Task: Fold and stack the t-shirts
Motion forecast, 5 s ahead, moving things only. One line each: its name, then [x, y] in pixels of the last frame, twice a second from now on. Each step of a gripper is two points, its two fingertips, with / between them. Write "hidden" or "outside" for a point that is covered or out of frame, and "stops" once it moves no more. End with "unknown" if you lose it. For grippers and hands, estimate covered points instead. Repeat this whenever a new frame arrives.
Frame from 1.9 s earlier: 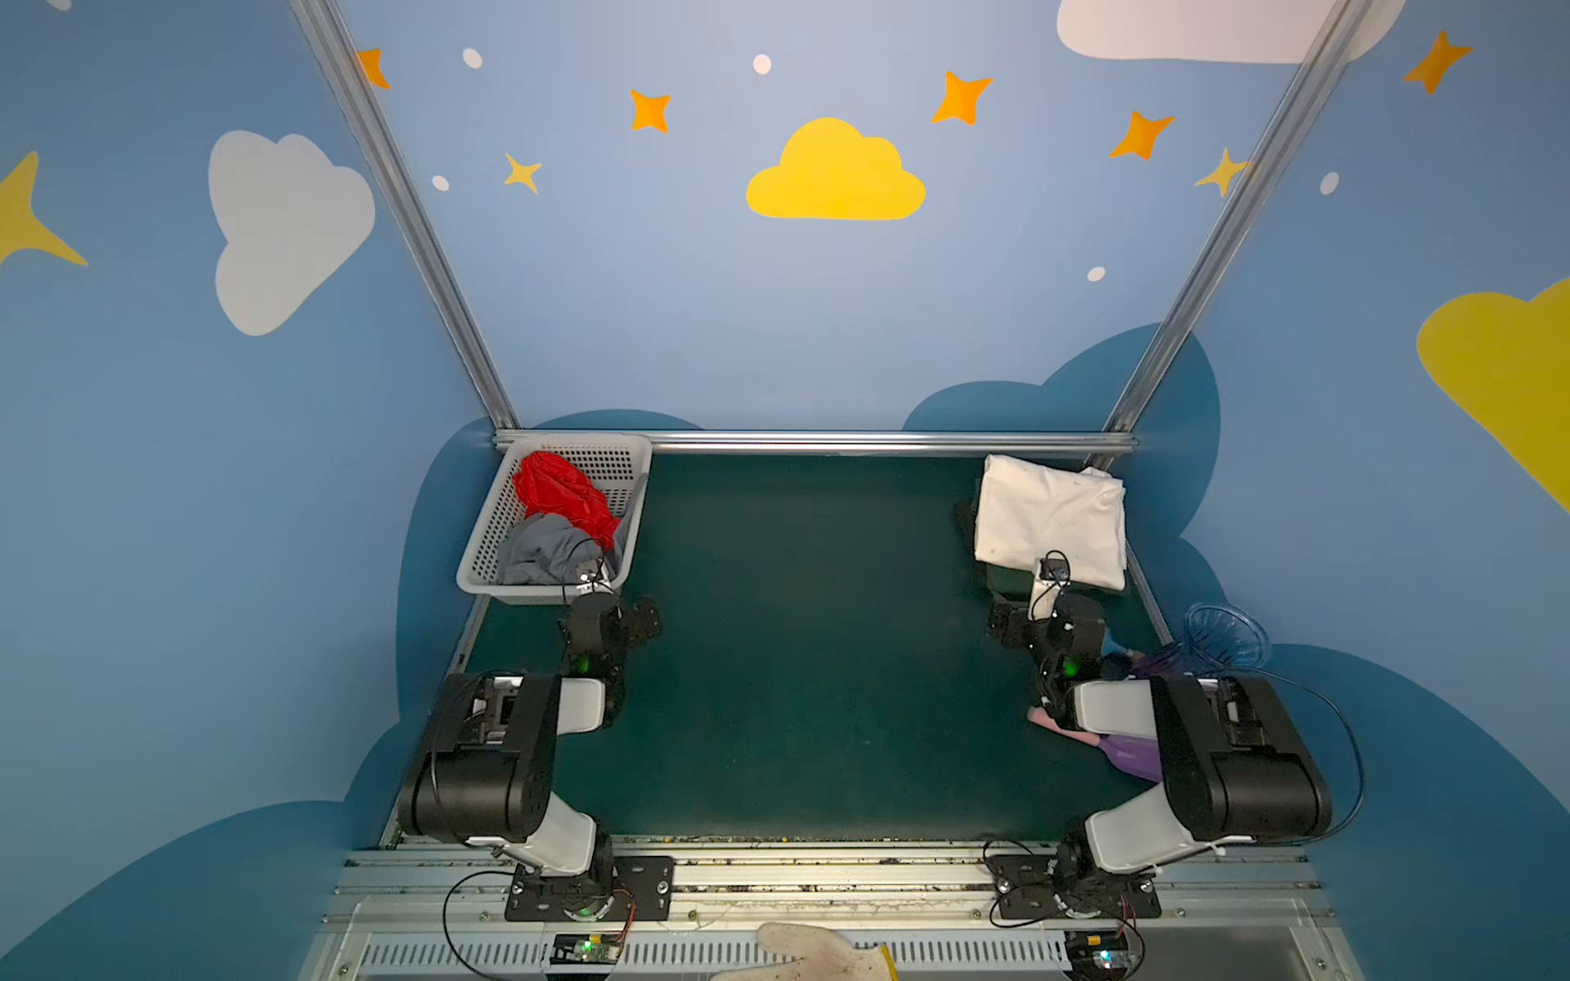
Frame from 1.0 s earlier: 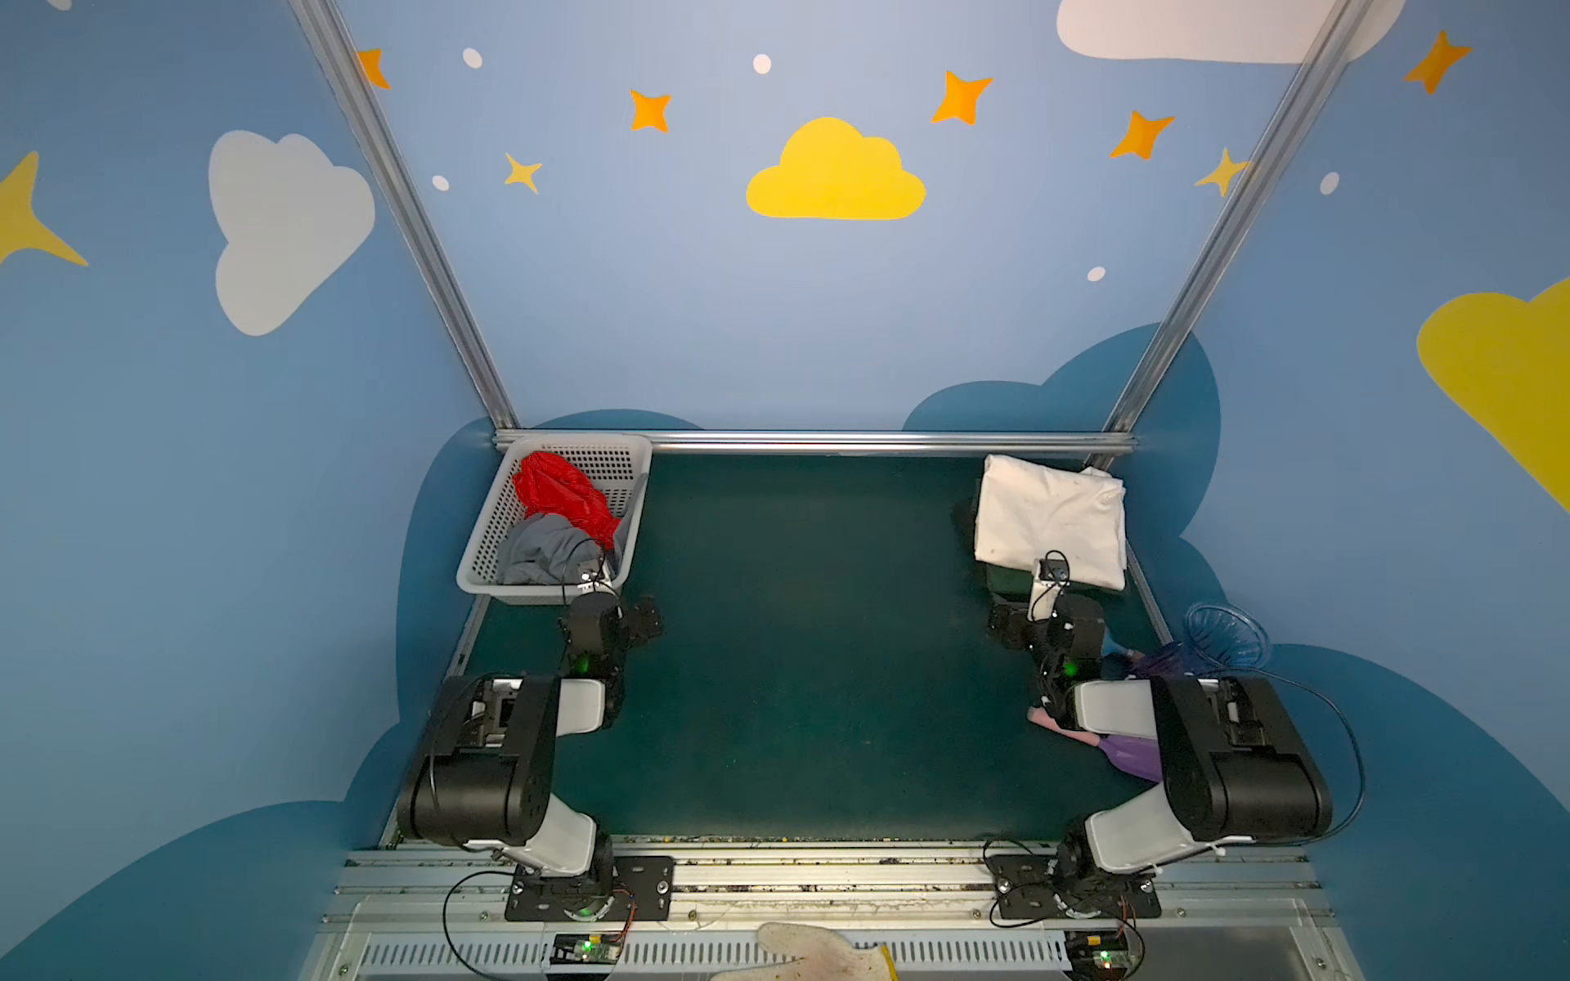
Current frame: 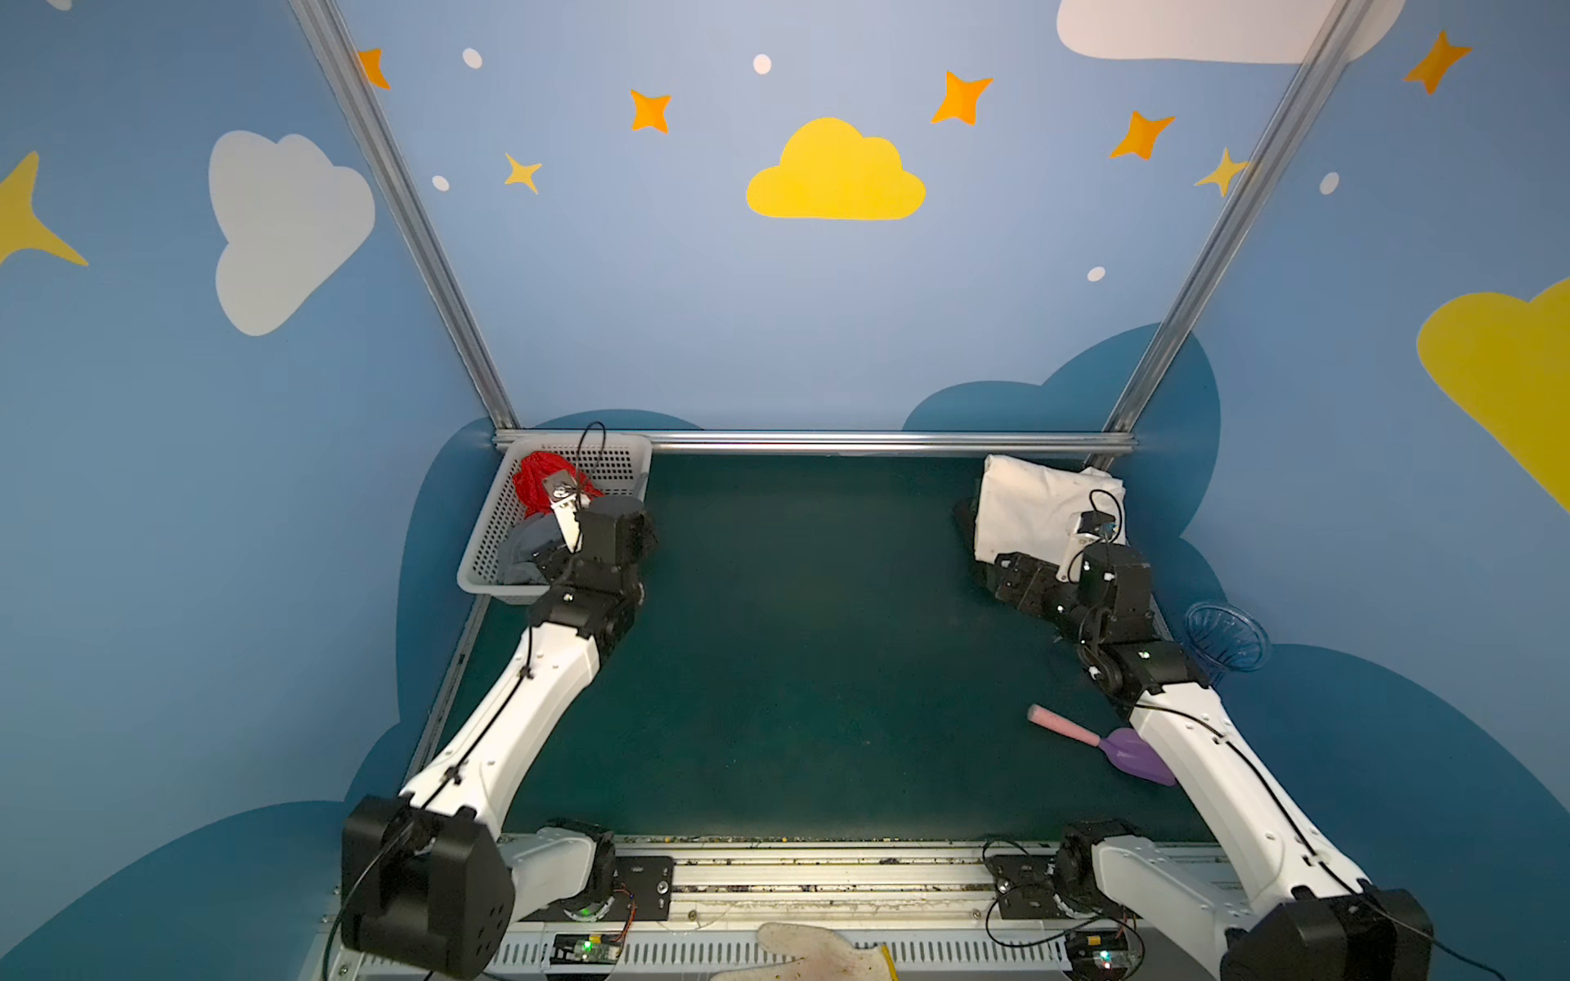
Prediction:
gray t-shirt: [559, 544] [559, 544] [568, 542] [611, 530] [655, 517] [697, 521] [736, 588] [726, 603] [726, 598] [781, 578] [834, 565]
left gripper: [643, 525]/[652, 549] [577, 523]/[589, 548] [578, 525]/[587, 542] [657, 480]/[664, 495] [736, 434]/[741, 448] [783, 412]/[787, 429] [699, 488]/[714, 526] [652, 540]/[670, 581] [638, 542]/[658, 586] [644, 540]/[662, 583] [651, 540]/[666, 581]
right gripper: [998, 554]/[989, 591] [999, 585]/[990, 628] [996, 590]/[986, 634] [998, 595]/[987, 639] [1000, 601]/[988, 644] [983, 606]/[972, 648] [897, 610]/[888, 649] [815, 608]/[807, 645] [836, 618]/[836, 630] [913, 560]/[913, 572] [982, 522]/[982, 534]

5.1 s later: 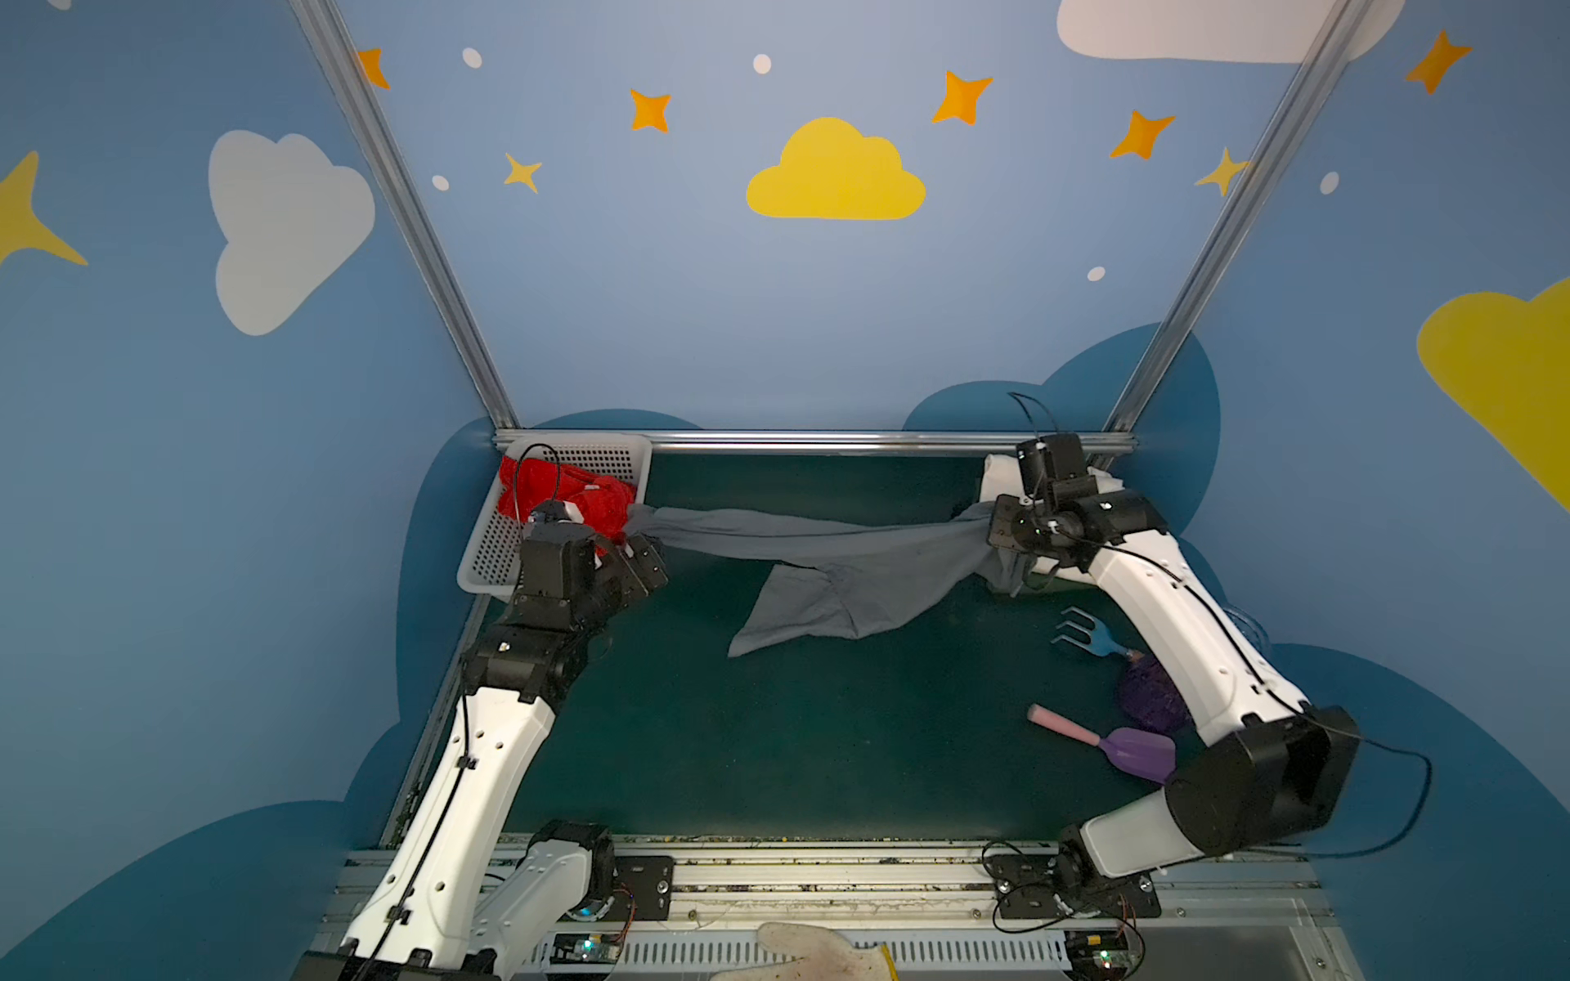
gray t-shirt: [844, 564] [895, 598] [891, 598] [891, 597] [891, 596] [893, 590] [901, 566] [910, 559] [918, 564] [916, 566] [921, 576]
left gripper: [652, 540]/[667, 581] [658, 543]/[676, 584] [662, 548]/[682, 589] [661, 552]/[680, 594] [657, 556]/[677, 597] [658, 557]/[678, 597] [681, 557]/[699, 594] [769, 566]/[784, 601] [841, 564]/[852, 595] [849, 544]/[857, 573] [845, 571]/[852, 598]
right gripper: [993, 520]/[993, 532] [994, 513]/[994, 529] [907, 497]/[906, 538] [825, 599]/[835, 637] [804, 640]/[814, 662] [831, 606]/[837, 619] [915, 531]/[916, 543] [972, 497]/[972, 509] [995, 500]/[995, 512] [1013, 508]/[1013, 520] [1018, 514]/[1018, 526]

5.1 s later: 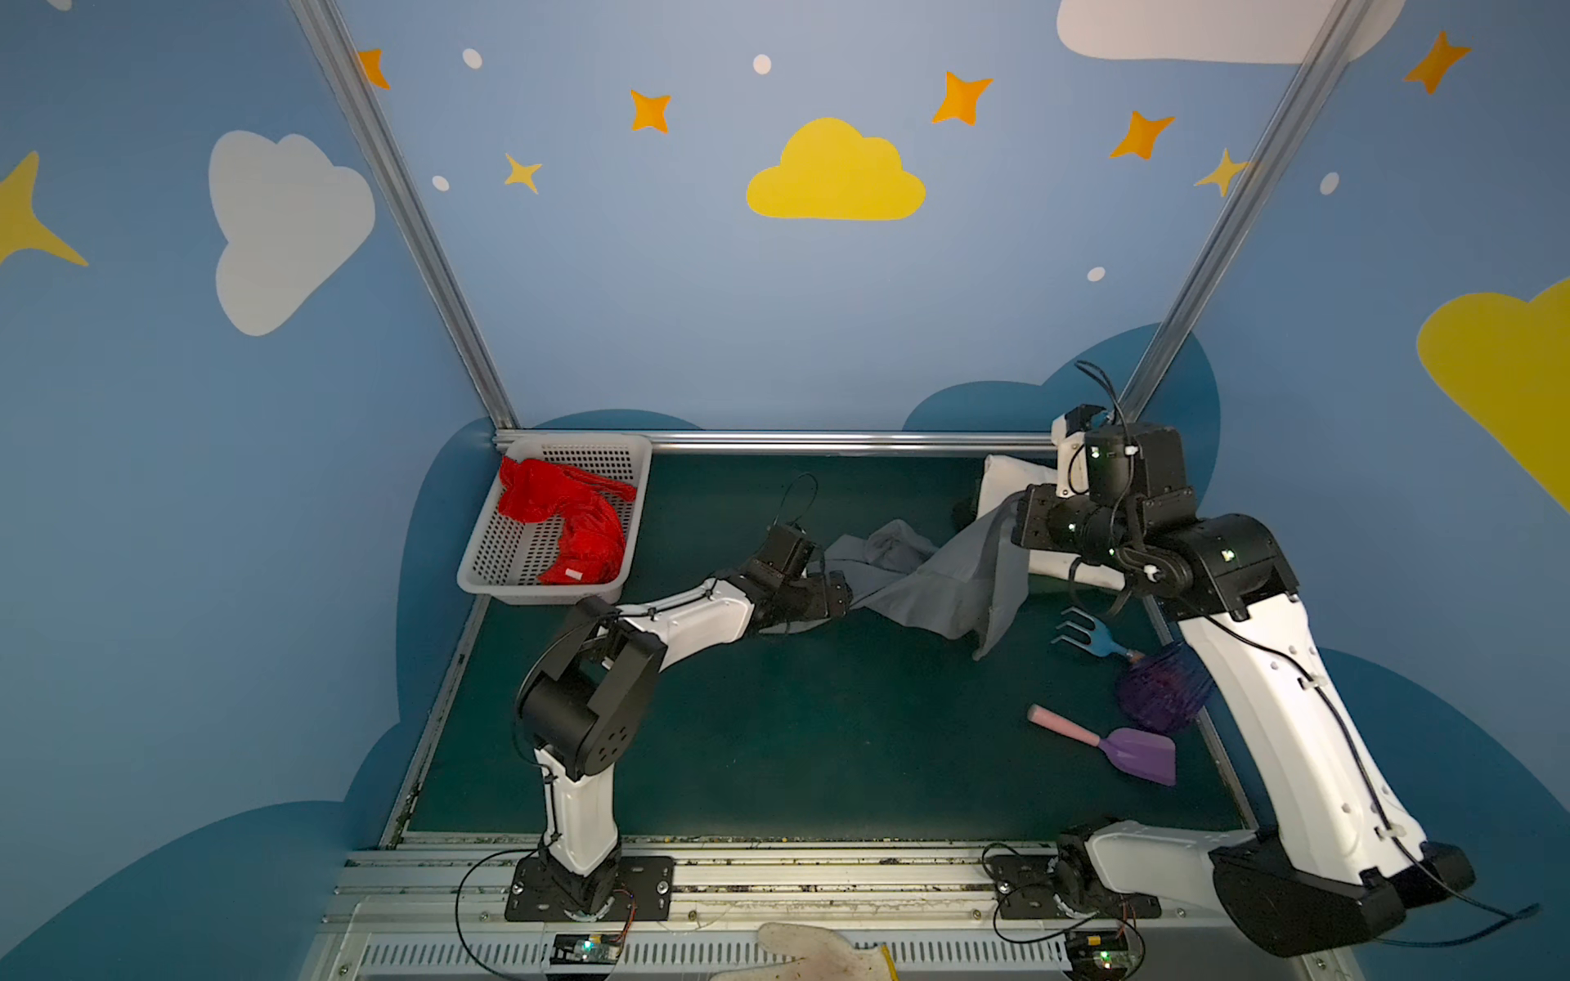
gray t-shirt: [922, 579] [924, 581] [919, 589] [880, 624] [867, 622] [864, 611] [866, 614] [859, 611] [854, 544] [853, 495] [834, 635]
left gripper: [844, 579]/[851, 606] [846, 597]/[851, 610] [829, 605]/[832, 615] [775, 608]/[776, 621] [771, 600]/[773, 627] [775, 607]/[776, 644] [755, 627]/[754, 650] [728, 581]/[728, 591] [696, 510]/[696, 521] [677, 509]/[677, 521] [667, 655]/[672, 671]
right gripper: [1018, 515]/[1018, 527] [1028, 519]/[1028, 531] [1038, 530]/[1038, 542] [1019, 534]/[1017, 546] [997, 516]/[995, 527] [981, 504]/[979, 514] [989, 522]/[987, 532] [995, 512]/[993, 521] [1022, 477]/[1019, 488] [1057, 509]/[1055, 521] [1032, 698]/[1028, 717]

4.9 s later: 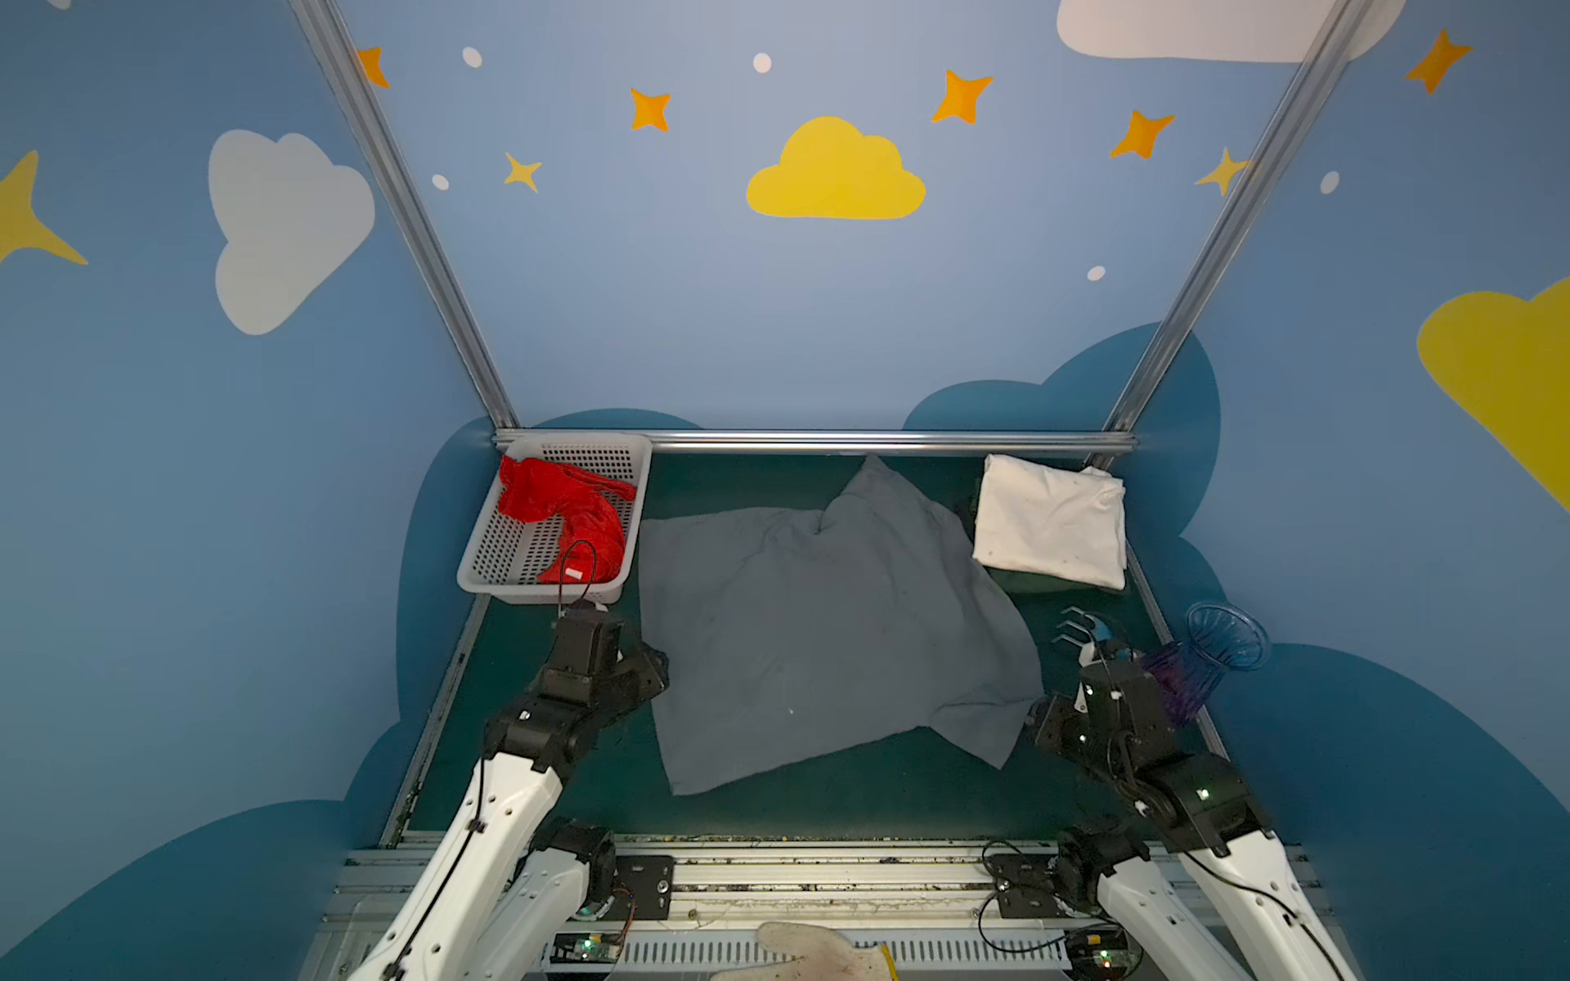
left gripper: [665, 662]/[667, 674] [677, 628]/[689, 657] [706, 611]/[658, 652] [694, 598]/[655, 630] [696, 588]/[660, 618] [699, 573]/[662, 602] [692, 552]/[658, 583] [699, 540]/[663, 568] [719, 520]/[679, 544] [719, 513]/[682, 532] [721, 515]/[684, 532]
right gripper: [1038, 719]/[1035, 731] [1011, 618]/[998, 662] [939, 549]/[930, 591] [927, 571]/[920, 611] [927, 584]/[920, 621] [927, 591]/[920, 628] [891, 604]/[880, 644] [868, 617]/[855, 659] [913, 594]/[903, 635] [959, 601]/[947, 640] [993, 620]/[976, 652]

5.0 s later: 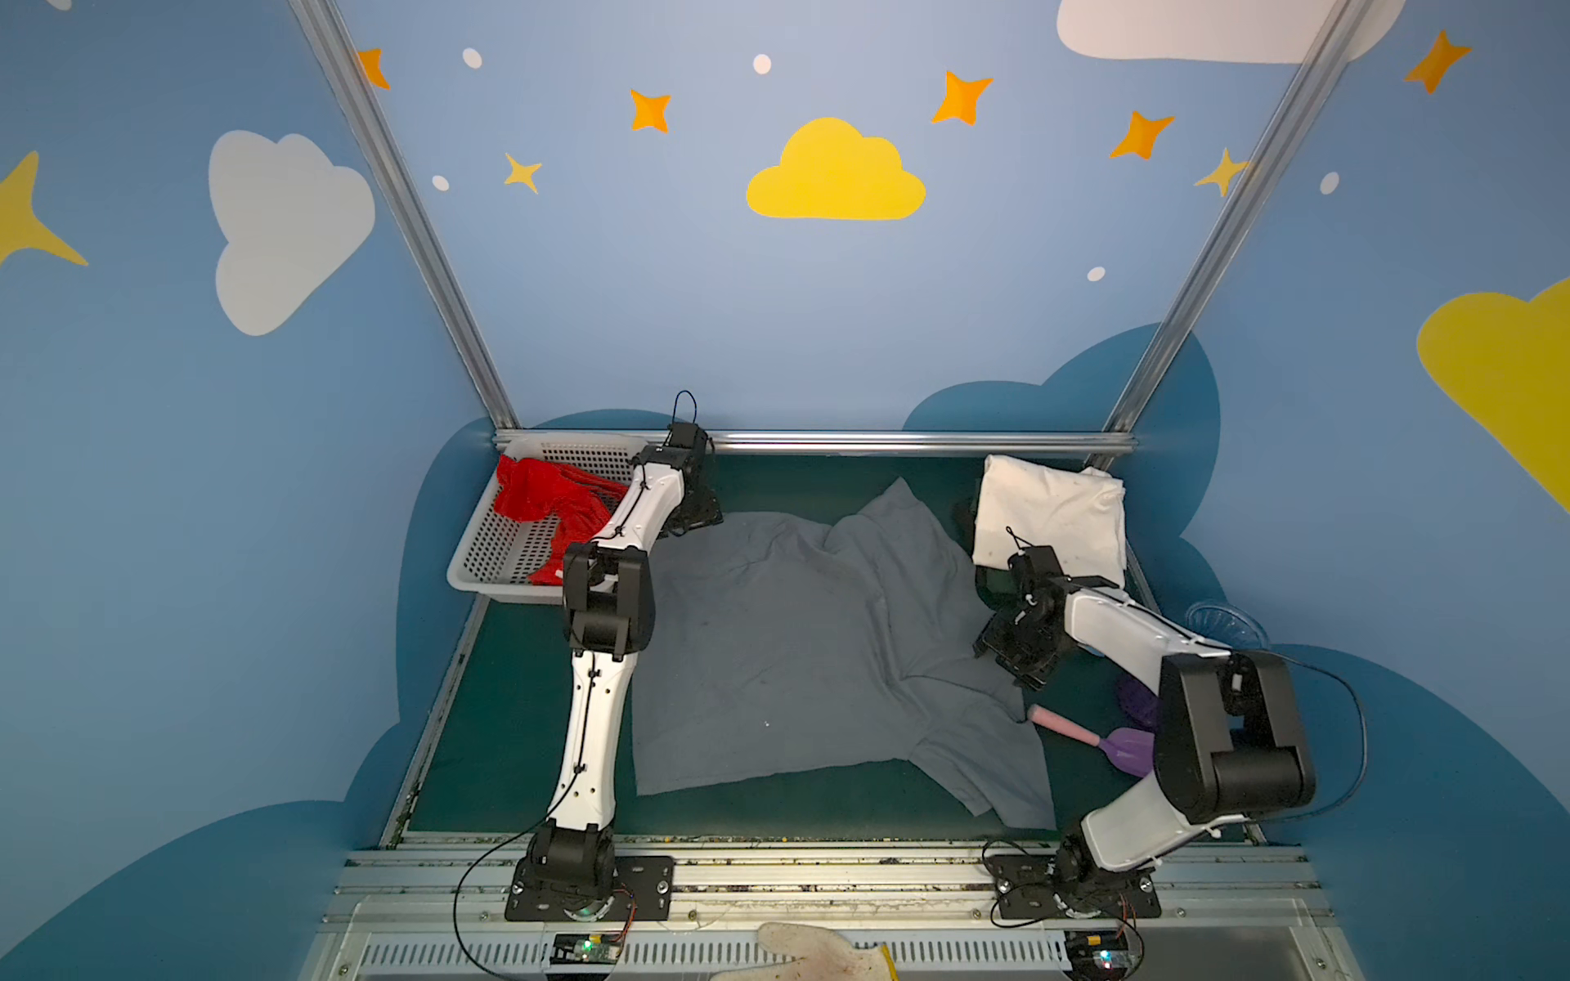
left gripper: [721, 515]/[684, 532] [718, 508]/[684, 525] [714, 508]/[679, 527] [697, 508]/[672, 527] [702, 517]/[675, 540] [692, 517]/[667, 540] [695, 520]/[670, 542] [695, 521]/[675, 539] [686, 512]/[677, 521] [686, 487]/[679, 495] [685, 474]/[677, 481]
right gripper: [993, 620]/[976, 652] [1008, 611]/[989, 643] [1008, 598]/[989, 628] [1003, 589]/[984, 616] [947, 493]/[927, 525] [905, 481]/[893, 508] [910, 484]/[902, 511] [912, 493]/[903, 517] [921, 503]/[917, 517] [937, 499]/[936, 509] [947, 511]/[947, 521]

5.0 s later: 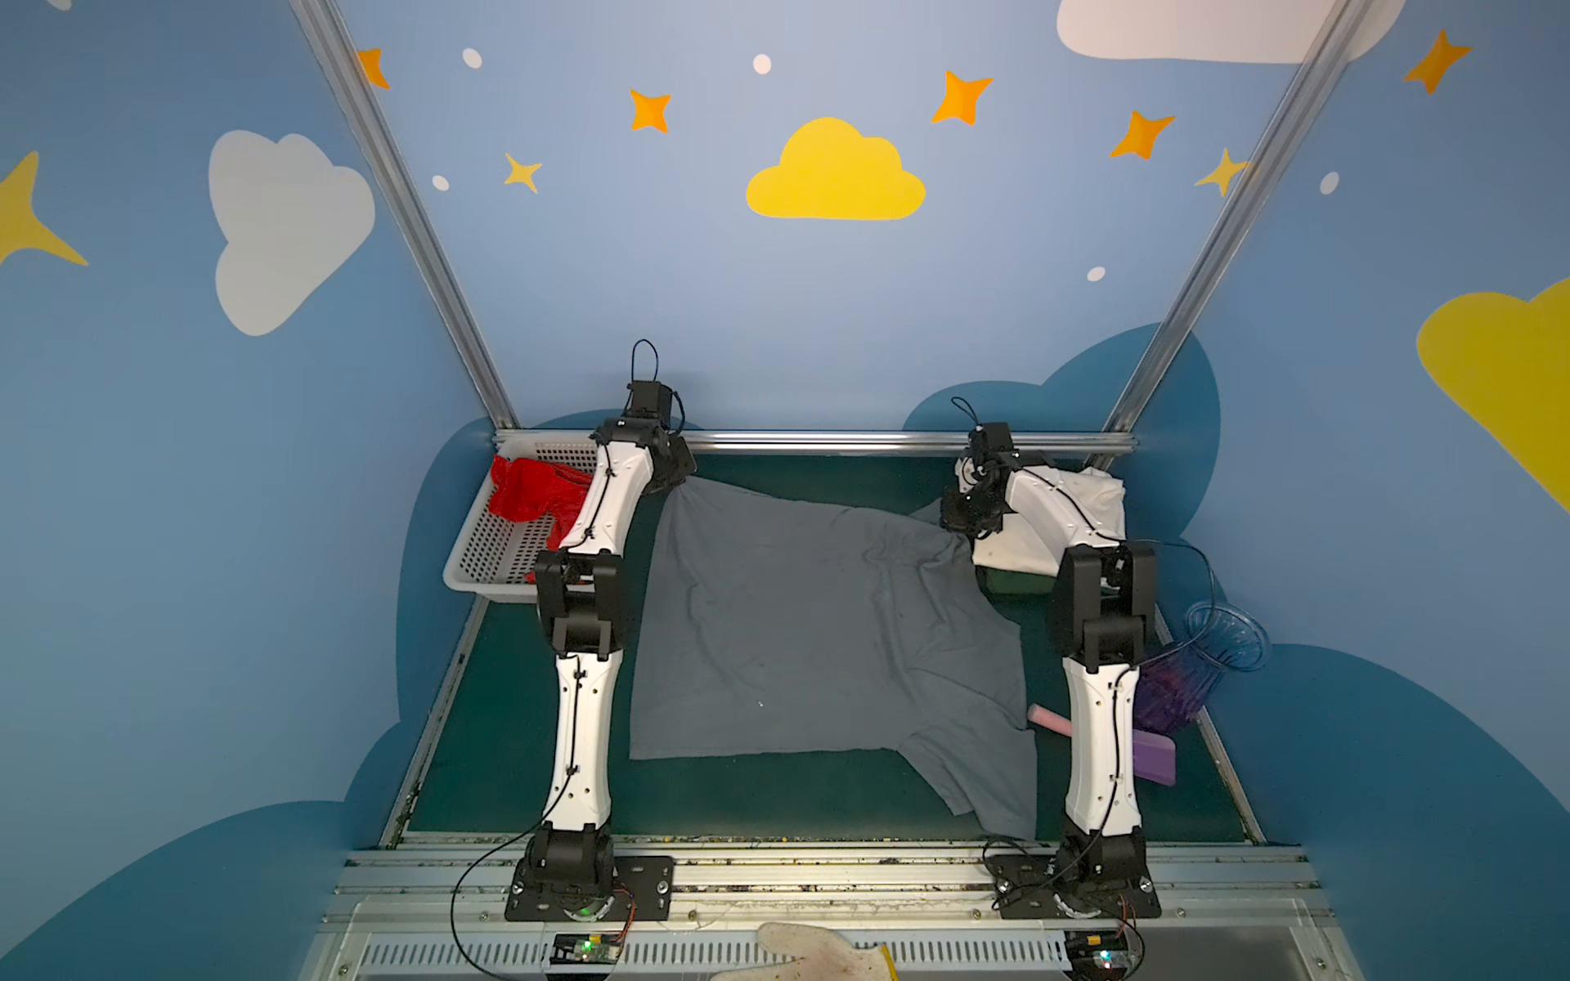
left gripper: [684, 473]/[677, 481] [697, 474]/[689, 482] [697, 476]/[689, 483] [697, 476]/[689, 483] [699, 481]/[692, 488] [698, 482]/[691, 490] [687, 504]/[679, 511] [683, 523]/[676, 531] [659, 532]/[652, 539] [650, 491]/[643, 498] [652, 493]/[645, 500]
right gripper: [947, 513]/[947, 522] [937, 488]/[934, 504] [932, 478]/[926, 502] [932, 483]/[927, 505] [935, 498]/[935, 508] [937, 496]/[937, 506] [964, 476]/[964, 485] [961, 507]/[961, 517] [948, 500]/[948, 509] [930, 490]/[930, 500] [930, 488]/[930, 498]

